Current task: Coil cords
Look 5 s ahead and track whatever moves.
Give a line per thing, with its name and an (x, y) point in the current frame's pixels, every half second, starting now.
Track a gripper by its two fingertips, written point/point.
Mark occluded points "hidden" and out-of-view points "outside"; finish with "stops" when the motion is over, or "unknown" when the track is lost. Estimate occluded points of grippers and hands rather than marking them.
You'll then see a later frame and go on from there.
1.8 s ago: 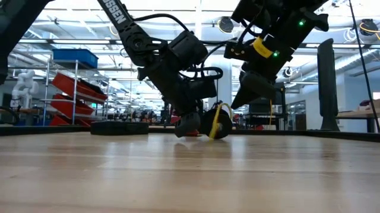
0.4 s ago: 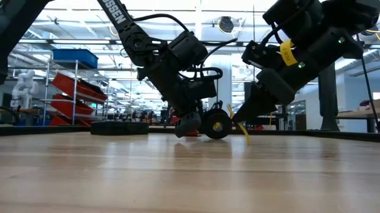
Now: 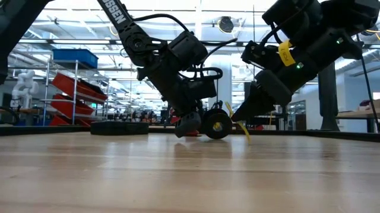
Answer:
black spool: (216, 124) (221, 105) (221, 81) (213, 78) (204, 75) (200, 66) (199, 53) (187, 59) (194, 31) (175, 68) (177, 60)
yellow cord: (227, 122) (231, 113) (226, 90) (229, 71) (233, 51) (239, 51) (247, 62) (246, 68) (270, 86) (244, 64) (277, 89)
robot's left gripper: (207, 133)/(207, 133) (214, 114)/(214, 114) (213, 93)/(213, 93) (208, 100)/(208, 100) (201, 73)/(201, 73) (193, 84)/(193, 84) (190, 64)/(190, 64) (170, 82)/(170, 82) (188, 46)/(188, 46) (165, 77)/(165, 77) (171, 68)/(171, 68)
robot's right gripper: (234, 118)/(234, 118) (245, 128)/(245, 128) (233, 107)/(233, 107) (261, 73)/(261, 73) (276, 54)/(276, 54) (288, 33)/(288, 33) (298, 0)/(298, 0) outside (313, 7)/(313, 7) outside (312, 18)/(312, 18)

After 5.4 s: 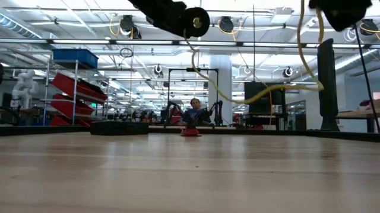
black spool: (195, 22) (194, 66) (201, 86) (214, 90) (227, 94) (233, 91) (243, 87) (208, 122) (194, 137) (194, 137) (202, 136)
yellow cord: (279, 87) (266, 78) (274, 81) (294, 94) (315, 106) (316, 117) (321, 121) (313, 128) (294, 131) (262, 131) (254, 131)
robot's left gripper: (189, 37)/(189, 37) (185, 77)/(185, 77) (187, 101)/(187, 101) (218, 94)/(219, 99) (222, 100)/(224, 104) (224, 101)/(227, 101) (228, 98)/(232, 94) (230, 98)/(233, 94) (195, 83)/(197, 82) (158, 79)/(152, 76) (153, 64)/(143, 61)
robot's right gripper: (314, 2)/(314, 2) outside outside outside outside outside (298, 10)/(298, 10) (288, 55)/(288, 55) (271, 96)/(271, 96) (225, 85)/(224, 86) (202, 94)/(200, 97)

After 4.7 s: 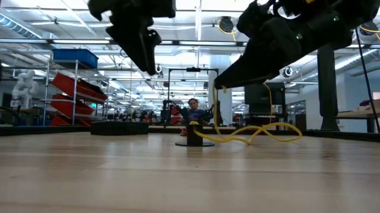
black spool: (194, 137) (208, 136) (221, 135) (237, 134) (261, 133) (286, 132) stops
yellow cord: (249, 130) (257, 131) (264, 131) (272, 132) (281, 132) (291, 131) stops
robot's left gripper: (153, 74)/(144, 70) (154, 57)/(146, 55) (152, 50)/(143, 49) (153, 50)/(144, 50) (153, 50)/(145, 50) (154, 49)/(145, 50) (154, 49)/(146, 50) (155, 49)/(147, 49) (162, 50)/(157, 50) (183, 50)/(181, 51) (187, 85)/(188, 92)
robot's right gripper: (218, 81)/(217, 85) (191, 111)/(190, 110) (205, 133)/(205, 130) (234, 133)/(236, 129) (255, 132)/(256, 128) (280, 123)/(282, 118) (269, 97)/(272, 96) (247, 66)/(246, 71) (282, 20)/(271, 31) (329, 29)/(308, 39) (251, 71)/(245, 69)

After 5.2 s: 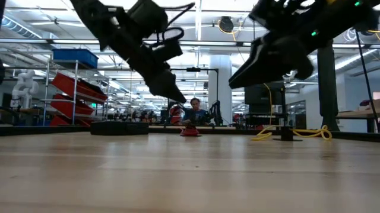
black spool: (190, 130) (190, 130) (190, 130) (190, 130) (190, 130) (192, 129) (194, 129) (194, 89) (194, 39) (200, 14) (211, 21)
red cord: (190, 132) (190, 132) (190, 132) (190, 132) (190, 132) (192, 130) (194, 128) (193, 94) (191, 52) (198, 31) (210, 37)
robot's left gripper: (182, 96)/(185, 102) (180, 100)/(183, 104) (181, 105)/(183, 109) (188, 119)/(190, 125) (195, 123)/(197, 132) (192, 127)/(193, 132) (198, 124)/(198, 125) (194, 93)/(194, 94) (191, 32)/(190, 32) (197, 8)/(197, 8) (206, 16)/(207, 16)
robot's right gripper: (233, 84)/(231, 81) (213, 102)/(215, 97) (209, 115)/(211, 111) (211, 118)/(214, 114) (211, 119)/(214, 115) (211, 119)/(214, 116) (209, 117)/(212, 113) (210, 99)/(212, 96) (205, 79)/(207, 79) (209, 52)/(213, 49) (212, 45)/(216, 43)

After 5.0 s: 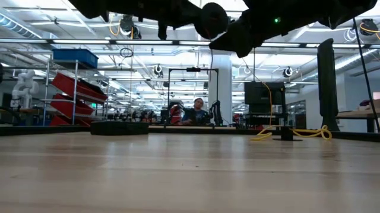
black spool: (211, 21) (216, 22) (211, 41) (208, 54) (207, 47) (199, 60) (199, 64) (198, 50) (204, 52) (207, 48) (209, 44)
red cord: (210, 37) (214, 38) (212, 48) (211, 54) (212, 51) (202, 56) (211, 44) (205, 51) (191, 68) (191, 78) (191, 89)
robot's left gripper: (206, 16)/(207, 16) (210, 18)/(211, 17) (208, 28)/(208, 28) (206, 45)/(206, 45) (205, 35)/(205, 35) (198, 51)/(198, 51) (199, 54)/(199, 54) (197, 41)/(197, 41) (205, 41)/(205, 41) (208, 39)/(208, 39) (210, 32)/(210, 32)
robot's right gripper: (212, 45)/(216, 43) (214, 47)/(216, 46) (210, 45)/(210, 45) (228, 45)/(228, 45) (221, 72)/(221, 72) (205, 37)/(205, 37) (243, 28)/(243, 28) (249, 61)/(250, 60) (251, 52)/(254, 50) (236, 35)/(236, 34) (231, 33)/(231, 33)

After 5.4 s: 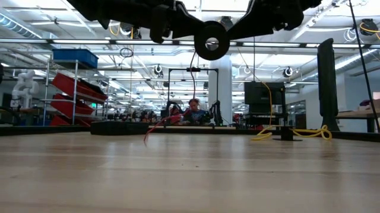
black spool: (211, 41) (210, 45) (210, 44) (212, 38) (213, 39) (217, 46) (218, 46) (218, 46) (218, 45) (217, 37) (214, 26)
red cord: (191, 97) (192, 99) (192, 99) (190, 97) (191, 97) (197, 99) (197, 100) (198, 100) (199, 97) (205, 82) (213, 73)
robot's left gripper: (211, 28)/(211, 29) (210, 34)/(210, 35) (211, 31)/(211, 31) (212, 25)/(212, 25) (212, 25)/(212, 25) (212, 26)/(211, 27) (210, 34)/(209, 35) (210, 34)/(210, 35) (210, 35)/(210, 35) (208, 29)/(208, 29) (204, 17)/(204, 17)
robot's right gripper: (225, 37)/(225, 36) (232, 49)/(232, 49) (231, 51)/(231, 50) (226, 46)/(226, 46) (223, 42)/(223, 42) (229, 50)/(229, 50) (229, 51)/(229, 51) (230, 51)/(230, 51) (230, 51)/(230, 51) (235, 50)/(236, 48) (229, 39)/(231, 38)

